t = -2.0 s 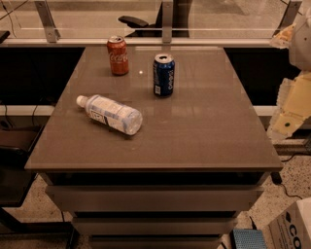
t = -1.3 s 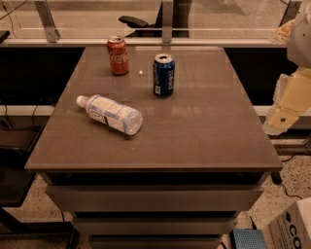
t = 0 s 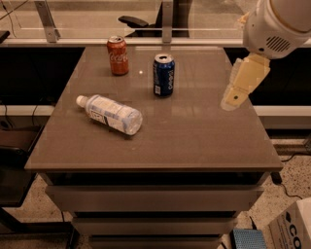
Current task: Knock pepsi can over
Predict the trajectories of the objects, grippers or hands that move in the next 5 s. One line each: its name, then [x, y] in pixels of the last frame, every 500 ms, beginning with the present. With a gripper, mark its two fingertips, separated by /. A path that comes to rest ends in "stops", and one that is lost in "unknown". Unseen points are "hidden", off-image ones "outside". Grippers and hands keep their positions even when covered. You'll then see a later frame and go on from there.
robot gripper with yellow fingers: [226, 106]/[240, 21] [206, 103]/[221, 23] [188, 104]/[203, 29] [176, 109]/[186, 40] [171, 112]/[179, 46] [167, 113]/[181, 52] [164, 114]/[183, 57] [162, 110]/[187, 59] [158, 104]/[187, 57] [155, 99]/[187, 55] [151, 93]/[182, 52]

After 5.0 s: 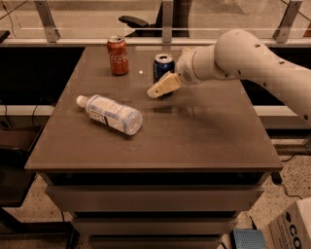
blue Pepsi can: [164, 75] [163, 75] [161, 76] [160, 76] [159, 76] [157, 74] [155, 69] [157, 65] [159, 63] [160, 62] [162, 63]
robot gripper with yellow fingers: [151, 93]/[182, 52] [149, 85]/[168, 58] [149, 82]/[160, 64] [148, 82]/[158, 66] [147, 82]/[157, 66] [145, 80]/[155, 64] [143, 75]/[152, 59] [144, 73]/[153, 57] [146, 72]/[155, 56] [147, 72]/[156, 56] [149, 73]/[158, 57]

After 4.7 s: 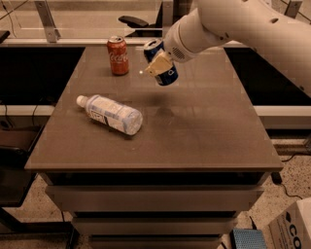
blue Pepsi can: [161, 63] [163, 63] [165, 64] [167, 66] [167, 69] [172, 71] [176, 73] [179, 75] [182, 77] [184, 79] [186, 82]
robot gripper with yellow fingers: [148, 72]/[156, 56] [150, 73]/[159, 57] [153, 74]/[161, 59] [154, 76]/[163, 60] [155, 78]/[164, 63] [160, 80]/[169, 65] [164, 83]/[173, 68] [167, 85]/[177, 70] [169, 86]/[179, 72] [171, 89]/[181, 74] [173, 91]/[184, 76]

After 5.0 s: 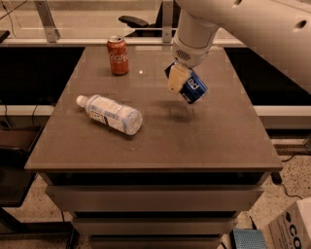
blue Pepsi can: [186, 82] [190, 84] [192, 85] [193, 88] [193, 92] [192, 96] [191, 99] [191, 101] stops
robot gripper with yellow fingers: [173, 91]/[184, 76] [176, 92]/[187, 78] [178, 94]/[189, 80] [178, 97]/[190, 82] [178, 100]/[190, 86] [177, 103]/[190, 89] [176, 106]/[189, 93] [175, 109]/[189, 95] [175, 110]/[189, 96] stops

